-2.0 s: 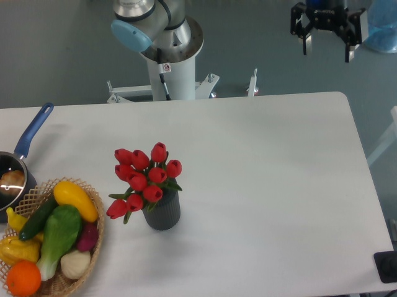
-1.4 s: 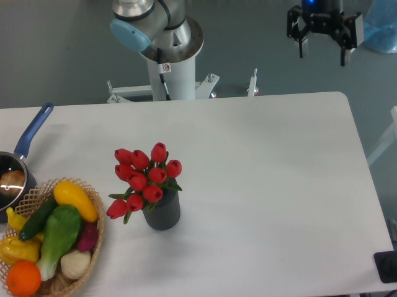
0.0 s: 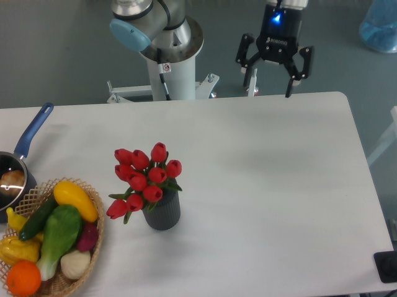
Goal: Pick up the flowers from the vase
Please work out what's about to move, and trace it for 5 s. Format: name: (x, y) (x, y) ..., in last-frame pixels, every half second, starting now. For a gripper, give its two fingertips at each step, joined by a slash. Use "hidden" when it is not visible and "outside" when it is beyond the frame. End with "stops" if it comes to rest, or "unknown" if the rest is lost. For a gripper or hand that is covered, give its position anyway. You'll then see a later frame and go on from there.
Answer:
gripper: (287, 96)/(248, 86) (255, 118)/(220, 102) (237, 132)/(204, 113) (223, 152)/(192, 130) (212, 167)/(182, 143) (205, 178)/(173, 154) (197, 180)/(166, 155) (188, 189)/(158, 163) (185, 191)/(156, 165) (177, 193)/(150, 166) (172, 196)/(145, 168)

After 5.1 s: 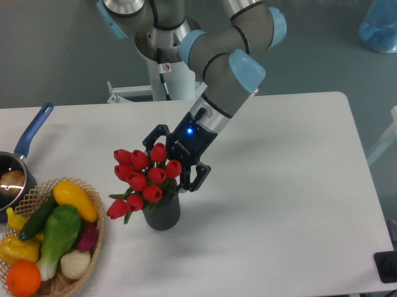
red tulip bouquet: (146, 182) (146, 183) (145, 183) (145, 184) (145, 184) (145, 183) (148, 176) (152, 169) (160, 154) (173, 133) (186, 119)
gripper: (171, 197)/(144, 169) (167, 197)/(142, 170) (164, 197)/(143, 175) (160, 195)/(145, 180) (158, 193)/(147, 182) (157, 191)/(149, 182) (158, 188)/(150, 181) (158, 180)/(150, 172) (169, 162)/(160, 155) (179, 143)/(169, 136) (187, 131)/(177, 123)

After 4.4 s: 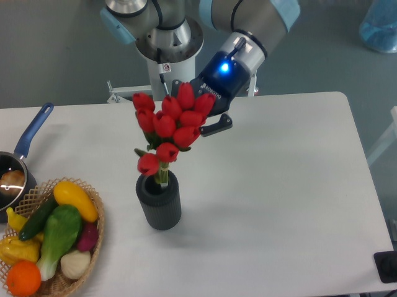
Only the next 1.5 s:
red tulip bouquet: (171, 135) (184, 121) (198, 107) (211, 93)
gripper: (176, 146)/(167, 139) (185, 132)/(175, 125) (198, 119)/(187, 112) (214, 112)/(203, 104)

